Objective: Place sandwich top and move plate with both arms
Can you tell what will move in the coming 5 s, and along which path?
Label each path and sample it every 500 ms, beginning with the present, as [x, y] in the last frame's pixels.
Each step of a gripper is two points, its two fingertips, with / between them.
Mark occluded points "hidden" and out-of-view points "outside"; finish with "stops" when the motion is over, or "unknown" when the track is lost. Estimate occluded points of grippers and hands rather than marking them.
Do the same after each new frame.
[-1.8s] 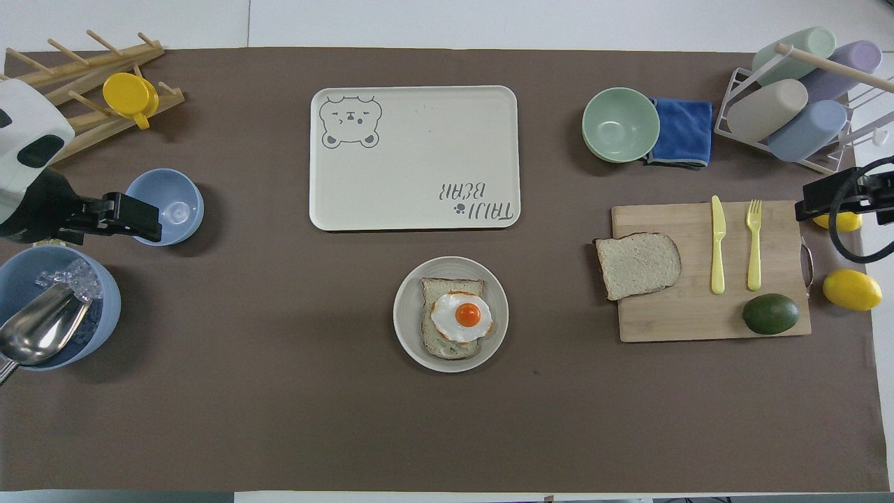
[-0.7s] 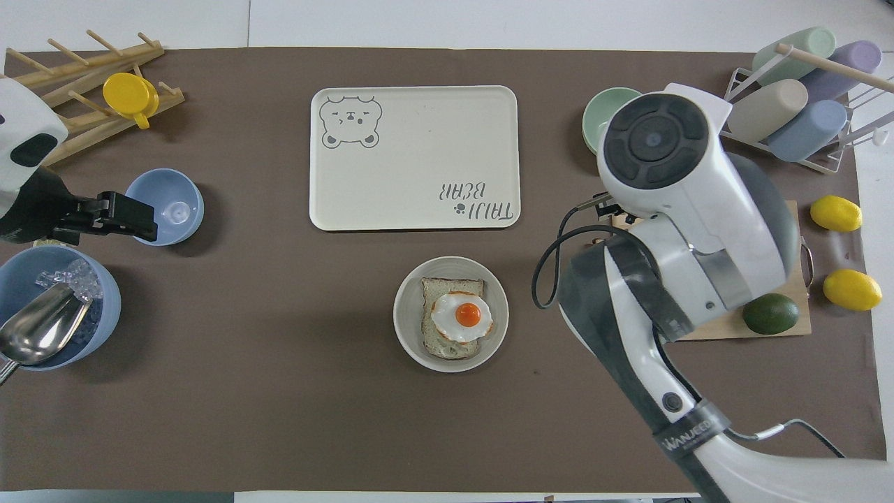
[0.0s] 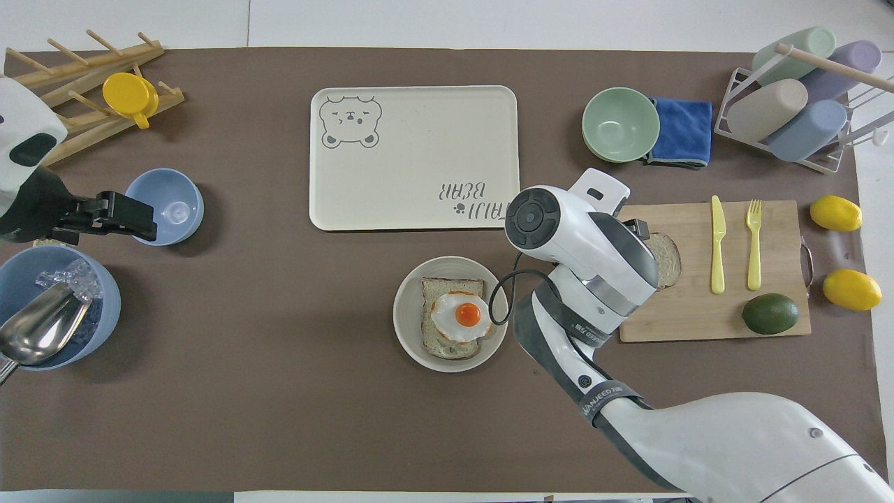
plain bread slice: [637, 265] [637, 265] [637, 265] [608, 259] [516, 275] [480, 305] [466, 307] [461, 310] stops
robot's right gripper: [632, 235]/[581, 246] [638, 246]/[588, 257] [628, 255]/[600, 261] [614, 244]/[604, 246] [514, 258]/[509, 260] [474, 297]/[469, 299] [449, 303]/[445, 304] [432, 308]/[416, 310] [507, 232]/[445, 225] [756, 228]/[684, 215] [836, 249]/[756, 244]

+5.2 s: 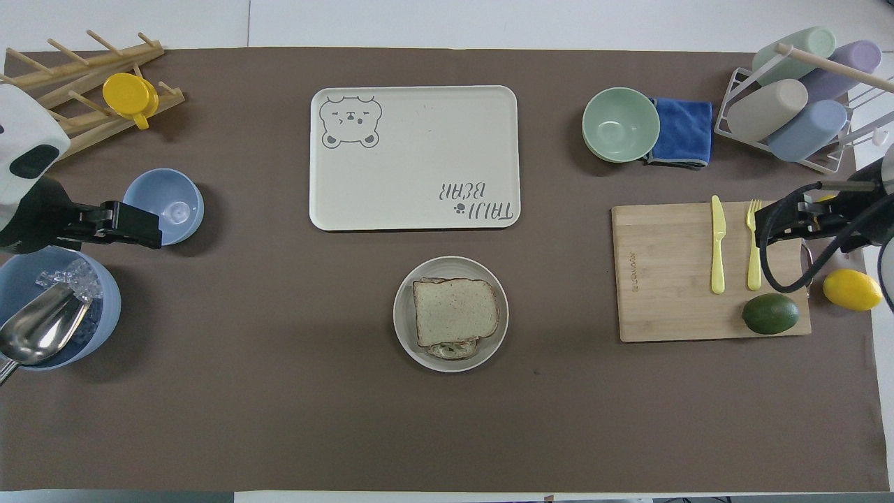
plain bread slice: [455, 310] [455, 310] [455, 310] [455, 310] [455, 310] [455, 310] [455, 310] [459, 310] [462, 306] [450, 268] [435, 198]
round white plate: [450, 314] [450, 314] [450, 314] [450, 314] [450, 314] [450, 314] [450, 314] [454, 314] [456, 311] [440, 275] [427, 207]
bread slice with fried egg: [454, 317] [454, 317] [454, 317] [454, 317] [454, 317] [454, 317] [454, 317] [456, 317] [457, 315] [443, 281] [430, 213]
robot's left gripper: [152, 237]/[76, 240] [267, 264]/[203, 266] [369, 308]/[316, 307] [389, 316]/[341, 317] [402, 316]/[364, 318] [406, 317]/[377, 318] [410, 319]/[392, 320] [407, 317]/[399, 317] [405, 311]/[401, 311] [384, 274]/[381, 275] [370, 211]/[368, 212]
robot's right gripper: [841, 244]/[760, 239] [864, 238]/[783, 236] [879, 233]/[799, 231] stops

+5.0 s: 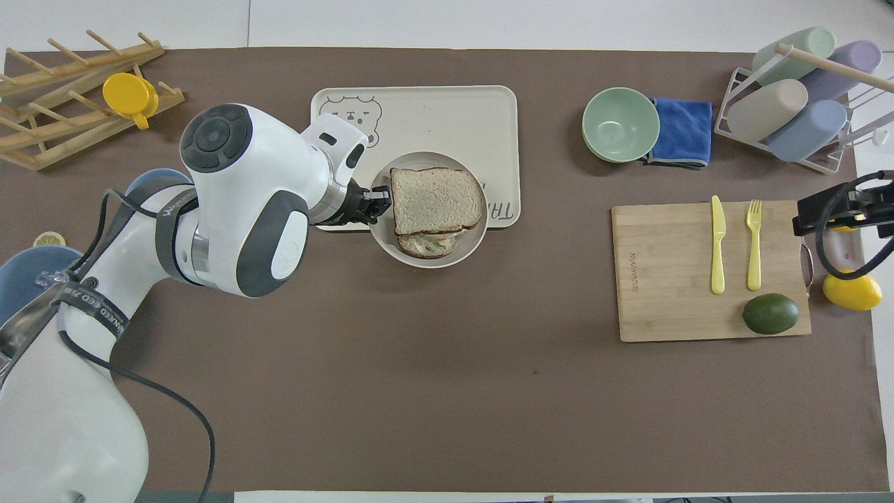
plain bread slice: [436, 200] [427, 165] [422, 148] stops
round white plate: [427, 210] [421, 175] [418, 158] stops
bread slice with fried egg: [430, 215] [424, 181] [420, 165] stops
robot's left gripper: [370, 213]/[368, 214] [360, 167]/[358, 168] [371, 165]/[352, 172] [341, 137]/[293, 152] [243, 146]/[181, 158] [139, 221]/[59, 229] [169, 251]/[95, 252] [149, 242]/[70, 243] [151, 242]/[73, 242] [155, 231]/[78, 232] [146, 231]/[69, 233]

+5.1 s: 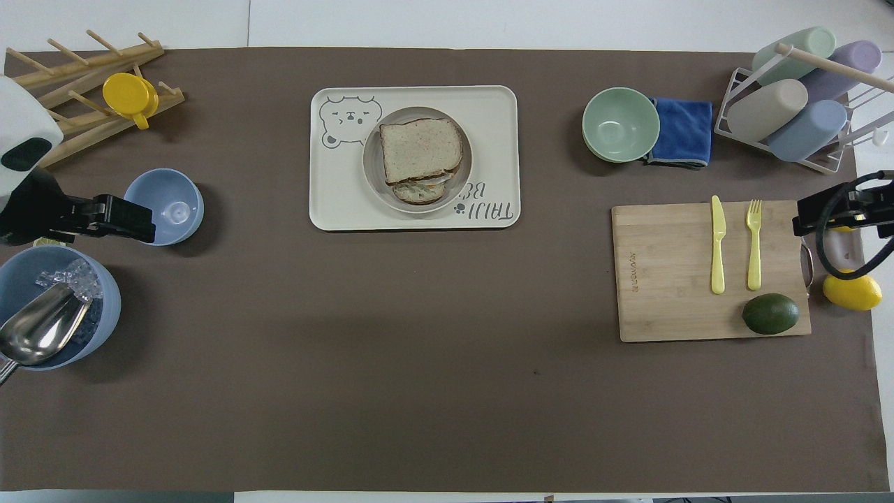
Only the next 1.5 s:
robot's left gripper: [145, 231]/[69, 233] [143, 230]/[66, 232] [126, 228]/[48, 232] [125, 223]/[47, 227]

